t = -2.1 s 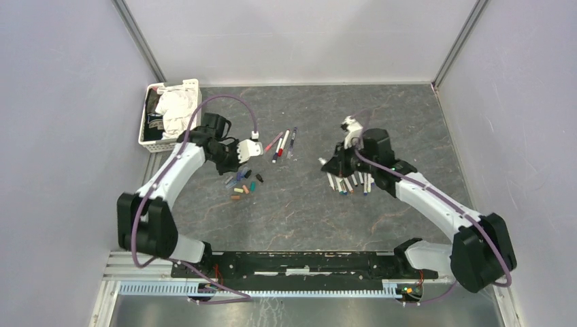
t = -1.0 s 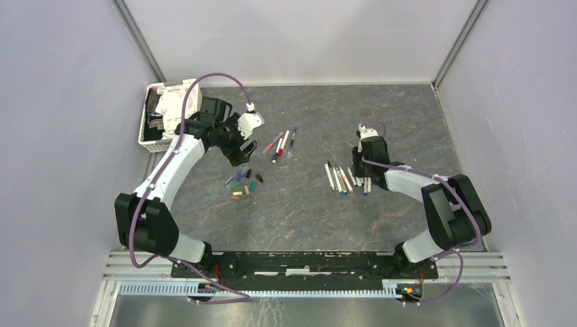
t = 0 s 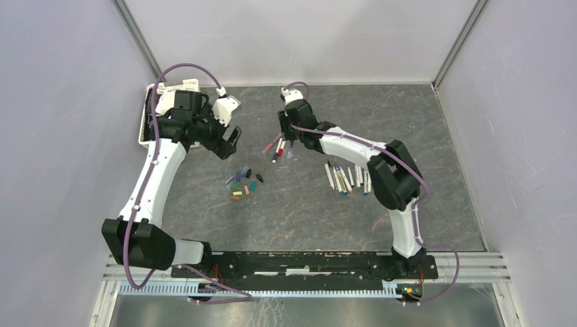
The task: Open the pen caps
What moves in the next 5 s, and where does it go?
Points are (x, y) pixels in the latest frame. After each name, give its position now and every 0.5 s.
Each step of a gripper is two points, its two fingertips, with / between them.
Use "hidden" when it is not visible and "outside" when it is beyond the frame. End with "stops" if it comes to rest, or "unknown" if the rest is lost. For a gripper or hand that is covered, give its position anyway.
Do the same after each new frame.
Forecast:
white marker with red ends: (283, 143) (283, 143) (283, 143) (287, 144) (293, 146) (290, 148) (282, 131) (277, 139) (267, 142) (262, 143) (256, 144)
red marker cap: (279, 153) (279, 153) (279, 153) (286, 154) (295, 156) (292, 158) (286, 145) (278, 156) (267, 160) (261, 160) hidden
robot's left gripper: (216, 134)/(235, 150) (219, 141)/(237, 157) (219, 143)/(237, 159) (220, 144)/(238, 161) (221, 147)/(239, 163) (221, 145)/(238, 162) (226, 144)/(243, 161) (243, 148)/(255, 164) (256, 154)/(263, 168) (265, 162)/(267, 166) (256, 161)/(256, 161)
robot's right gripper: (285, 130)/(292, 128) (280, 138)/(287, 136) (281, 138)/(287, 137) (288, 141)/(291, 140) (292, 144)/(295, 143) (289, 145)/(289, 145) (282, 129)/(282, 129) (278, 137)/(278, 137) (267, 139)/(267, 139) (262, 141)/(262, 141) (268, 146)/(272, 145)

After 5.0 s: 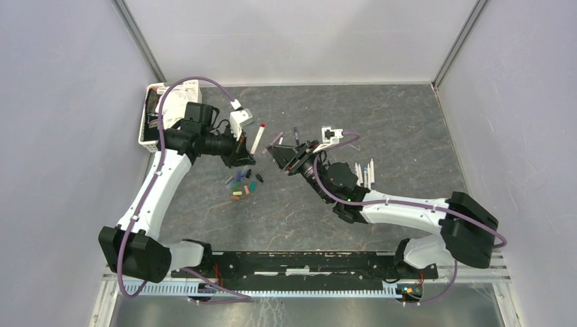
white marker with red ends: (256, 145) (248, 156) hidden hidden hidden (260, 193) (265, 196) (267, 199) (292, 216) (326, 185) (351, 176)
robot's left gripper: (255, 161)/(255, 161) (235, 176)/(235, 176) (234, 184)/(234, 185) (234, 184)/(234, 185) (234, 184)/(234, 184) (247, 171)/(242, 190) (248, 187)/(247, 190) (246, 190)/(246, 192) (232, 181)/(231, 184) (240, 174)/(240, 176) (242, 174)/(243, 178)
robot's right gripper: (269, 146)/(273, 145) (283, 148)/(293, 145) (263, 181)/(269, 178) (247, 194)/(251, 192) (244, 198)/(245, 197) (260, 198)/(260, 198) (262, 200)/(262, 199) (255, 202)/(255, 202) (282, 216)/(282, 216) (321, 178)/(321, 178) (348, 168)/(349, 168)

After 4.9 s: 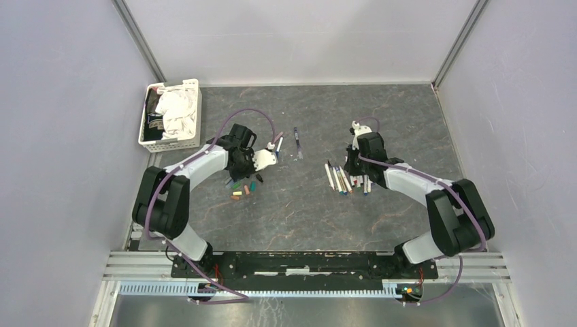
thin dark purple pen: (298, 143) (298, 143) (298, 143) (298, 143) (298, 143) (294, 132) (270, 134) (269, 136) (271, 138) (270, 145) (264, 168)
clear pen cap: (300, 154) (300, 154) (300, 154) (300, 154) (301, 154) (299, 147) (271, 153) (268, 155) (267, 157) (261, 161) hidden
robot's left gripper: (242, 175)/(242, 178) (242, 162)/(247, 173) (223, 122)/(239, 142) (218, 136)/(237, 153) (221, 138)/(239, 156) (234, 152)/(251, 166) (256, 151)/(268, 166) (262, 153)/(270, 169) (266, 160)/(269, 168) (264, 166)/(265, 168) (238, 177)/(239, 179)
robot's right gripper: (347, 167)/(348, 167) (347, 168)/(351, 168) (334, 146)/(343, 145) (294, 146)/(302, 143) (298, 143)/(299, 143) (296, 135)/(296, 135) (271, 136)/(271, 136) (273, 139)/(273, 139) (267, 144)/(267, 144) (275, 152)/(277, 151) (293, 137)/(306, 132)

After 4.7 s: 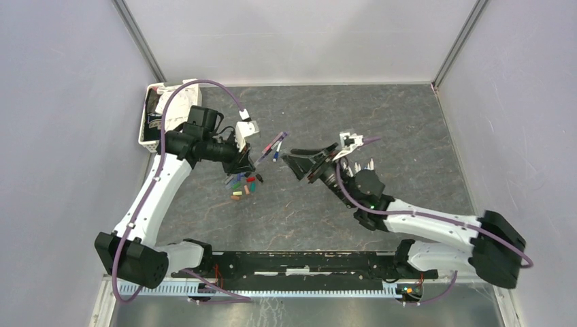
thin dark purple pen: (270, 150) (262, 179) hidden hidden hidden hidden (265, 195) (286, 203) (328, 194) (353, 176) (355, 178)
clear pen cap: (256, 163) hidden hidden hidden hidden hidden hidden hidden hidden hidden (271, 185)
robot's left gripper: (254, 166)/(255, 169) (238, 178)/(238, 181) (237, 181)/(236, 183) (237, 182)/(236, 186) (244, 184)/(242, 193) (244, 189)/(243, 192) (242, 191)/(241, 194) (232, 183)/(231, 186) (249, 177)/(249, 180) (257, 181)/(258, 188) (257, 163)/(260, 174)
robot's right gripper: (284, 153)/(292, 149) (274, 146)/(286, 139) (257, 196)/(263, 189) (256, 198)/(256, 198) (259, 201)/(259, 201) (256, 201)/(257, 198) (247, 199)/(247, 199) (279, 209)/(279, 209) (308, 182)/(308, 182) (353, 167)/(353, 167) (351, 169)/(354, 169)

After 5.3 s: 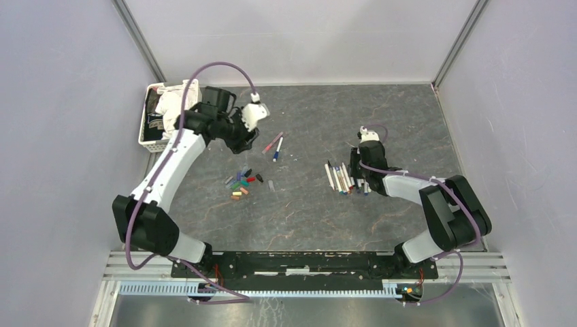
white marker with blue ends: (278, 149) (278, 149) (278, 149) (281, 149) (297, 154) (280, 132) (264, 129) (262, 131) (264, 132) hidden hidden
blue marker cap: (275, 157) (275, 157) (275, 157) (278, 157) (300, 162) (282, 145) (265, 143) (261, 144) (261, 145) hidden hidden
robot's left gripper: (245, 136)/(251, 148) (220, 121)/(237, 141) (213, 128)/(231, 145) (203, 122)/(224, 139) (209, 129)/(228, 146) (226, 131)/(241, 148) (255, 136)/(262, 153) (263, 146)/(266, 153) (265, 152)/(265, 152) (249, 155)/(249, 155) (240, 179)/(240, 180)
robot's right gripper: (350, 167)/(355, 167) (329, 139)/(337, 138) (277, 142)/(286, 139) (280, 146)/(287, 145) (295, 150)/(295, 150) (284, 126)/(284, 126) (261, 130)/(261, 130) (262, 129)/(262, 129) (262, 131)/(262, 131) (273, 143)/(282, 141) (266, 163)/(274, 161)

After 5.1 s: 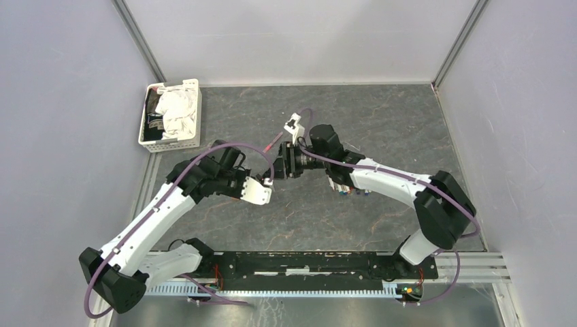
white marker with blue ends: hidden hidden hidden hidden hidden hidden (332, 180) (348, 176) stops
robot's left gripper: (239, 181)/(239, 182) (240, 181)/(239, 182) (250, 179)/(244, 195) (255, 185)/(250, 198) (257, 187)/(256, 190) (242, 174)/(241, 177) (247, 176)/(247, 180) (250, 173)/(251, 179) (227, 112)/(242, 135) (208, 102)/(232, 121) (212, 141)/(234, 155)
robot's right gripper: (263, 177)/(270, 176) (252, 196)/(255, 195) (261, 201)/(261, 201) (266, 199)/(266, 199) (269, 200)/(269, 200) (300, 195)/(300, 195) (329, 178)/(329, 178) (346, 169)/(346, 169) (347, 170)/(351, 170) (338, 156)/(346, 155) (269, 139)/(281, 135)

